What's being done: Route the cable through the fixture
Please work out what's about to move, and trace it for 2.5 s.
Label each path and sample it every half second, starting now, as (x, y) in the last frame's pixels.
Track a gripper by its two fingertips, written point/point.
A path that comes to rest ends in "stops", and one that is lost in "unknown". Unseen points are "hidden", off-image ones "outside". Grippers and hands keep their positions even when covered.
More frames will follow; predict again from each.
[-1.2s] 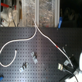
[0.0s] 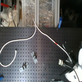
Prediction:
robot's right gripper: (70, 40)/(70, 40) (68, 39)/(69, 39) (66, 38)/(67, 38) (66, 37)/(67, 36) (65, 34)/(65, 34) (62, 34)/(63, 34)

